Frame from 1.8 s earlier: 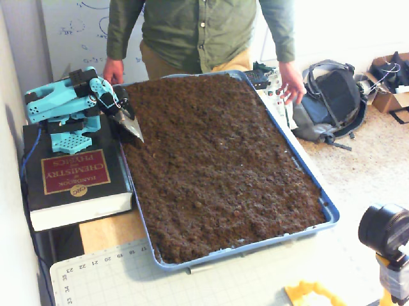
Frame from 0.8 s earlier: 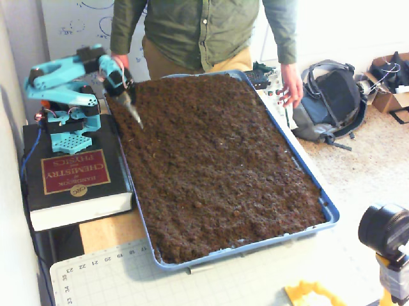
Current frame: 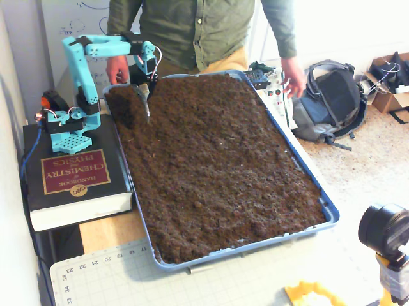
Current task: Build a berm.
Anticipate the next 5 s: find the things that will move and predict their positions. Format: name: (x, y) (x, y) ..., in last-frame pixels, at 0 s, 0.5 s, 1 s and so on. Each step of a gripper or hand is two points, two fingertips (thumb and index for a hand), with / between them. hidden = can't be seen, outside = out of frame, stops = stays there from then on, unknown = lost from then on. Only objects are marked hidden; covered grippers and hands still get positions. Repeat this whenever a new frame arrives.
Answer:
metal trowel blade: (144, 100) (132, 110) (137, 111) (146, 111) (159, 108) (177, 99) (164, 104) (151, 116) (159, 122) (162, 125) (161, 128)
robot gripper: (142, 96)/(150, 94) (131, 102)/(139, 100) (135, 104)/(143, 102) (145, 106)/(152, 104) (157, 104)/(164, 101) (174, 95)/(182, 92) (162, 98)/(171, 96) (150, 110)/(158, 107) (157, 116)/(166, 114) (162, 119)/(171, 117) (161, 121)/(170, 119)

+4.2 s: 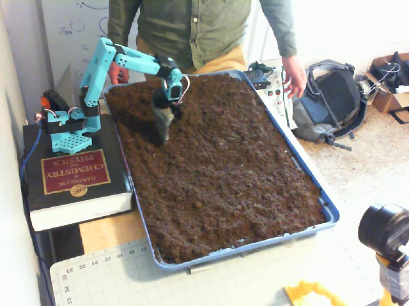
metal trowel blade: (163, 124) (162, 126) (160, 129) (159, 132) (164, 139) (179, 137) (195, 126) (164, 109) (155, 120) (169, 118) (183, 108)
robot gripper: (162, 117)/(171, 115) (161, 120)/(170, 118) (160, 122)/(170, 120) (159, 125)/(169, 123) (164, 133)/(173, 131) (178, 131)/(187, 129) (192, 119)/(201, 116) (163, 102)/(172, 100) (155, 113)/(164, 112) (168, 110)/(176, 108) (180, 103)/(189, 99)

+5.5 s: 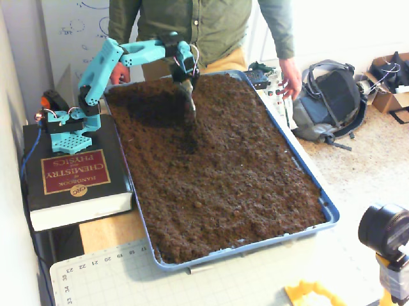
metal trowel blade: (188, 96) (160, 95) (147, 98) (145, 104) (151, 107) (161, 107) (176, 104) (178, 98) (183, 94) (198, 94) (213, 94)
robot gripper: (185, 90)/(193, 87) (158, 88)/(167, 86) (146, 90)/(154, 89) (145, 96)/(153, 94) (150, 100)/(158, 97) (160, 101)/(168, 98) (174, 98)/(182, 96) (176, 91)/(184, 89) (180, 87)/(188, 85) (193, 89)/(200, 86) (206, 91)/(212, 87)
hand on the left: (128, 81)/(116, 85) (127, 81)/(116, 85) (131, 79)/(121, 84) (133, 80)/(123, 85) (135, 81)/(125, 86) (136, 81)/(126, 86) (136, 80)/(126, 86) (133, 80)/(123, 85) (130, 80)/(120, 84) (128, 78)/(118, 82) (125, 76)/(117, 81)
hand on the right: (281, 85)/(284, 98) (280, 85)/(282, 98) (281, 83)/(284, 96) (281, 80)/(283, 92) (286, 79)/(289, 91) (287, 79)/(289, 93) (286, 81)/(288, 94) (281, 88)/(283, 100) (277, 93)/(278, 105) (274, 94)/(277, 106) (271, 95)/(275, 108)

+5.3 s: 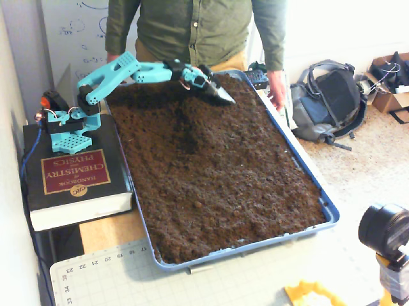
metal trowel blade: (222, 94) (215, 98) (208, 100) (202, 97) (207, 91) (228, 99) (234, 116) (226, 120) (216, 119) (208, 119) (217, 125)
robot gripper: (214, 92)/(220, 87) (208, 96)/(214, 91) (202, 96)/(208, 92) (198, 93)/(204, 89) (202, 86)/(209, 82) (221, 94)/(228, 89) (226, 112)/(234, 106) (220, 116)/(227, 111) (211, 115)/(218, 111) (205, 114)/(213, 110) (212, 120)/(220, 117)
hand on the left: (124, 75)/(116, 80) (124, 74)/(116, 79) (123, 74)/(116, 79) (123, 74)/(116, 79) (124, 75)/(117, 81) (123, 73)/(116, 79) (122, 71)/(113, 77) (119, 71)/(110, 76) (115, 71)/(106, 76) (109, 72)/(99, 77) (113, 72)/(102, 77)

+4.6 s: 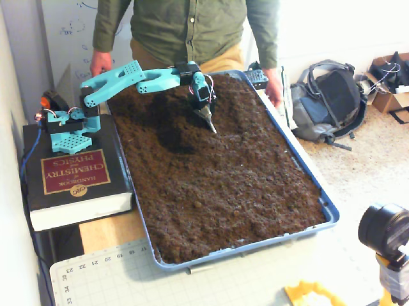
metal trowel blade: (207, 119) (219, 127) (231, 135) (240, 141) (236, 140) (225, 138) (215, 136) (206, 130) (198, 121) (190, 111) (174, 115)
robot gripper: (204, 114)/(212, 110) (214, 122)/(222, 118) (224, 130)/(233, 126) (231, 136)/(241, 133) (228, 136)/(238, 133) (219, 133)/(229, 131) (211, 131)/(220, 128) (203, 124)/(212, 121) (195, 115)/(204, 112) (188, 105)/(197, 102) (172, 108)/(182, 106)
hand on the left: (108, 72)/(97, 77) (114, 72)/(104, 77) (119, 72)/(110, 78) (118, 71)/(110, 78) (88, 69)/(81, 78) (105, 71)/(98, 79) (123, 73)/(114, 79) (128, 75)/(120, 81) (126, 77)/(118, 82) (124, 79)/(116, 84) (123, 79)/(116, 84)
hand on the right: (267, 94)/(272, 106) (267, 91)/(271, 103) (267, 89)/(270, 100) (268, 88)/(270, 98) (276, 92)/(277, 101) (271, 89)/(273, 99) (265, 86)/(269, 97) stops

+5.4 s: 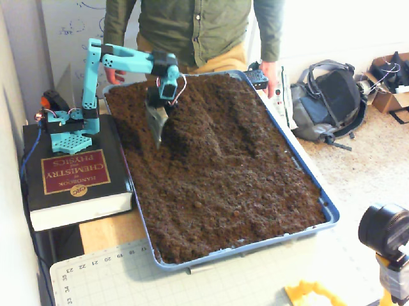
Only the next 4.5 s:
metal trowel blade: (157, 124) (158, 142) (149, 141) (141, 140) (142, 141) (151, 145) (167, 145) (173, 140) (182, 129) (190, 115)
robot gripper: (156, 117)/(166, 115) (156, 135)/(166, 133) (148, 134)/(157, 132) (139, 133)/(148, 131) (141, 135)/(150, 133) (150, 140)/(159, 138) (166, 140)/(175, 138) (172, 135)/(181, 132) (180, 123)/(189, 120) (185, 110)/(194, 106)

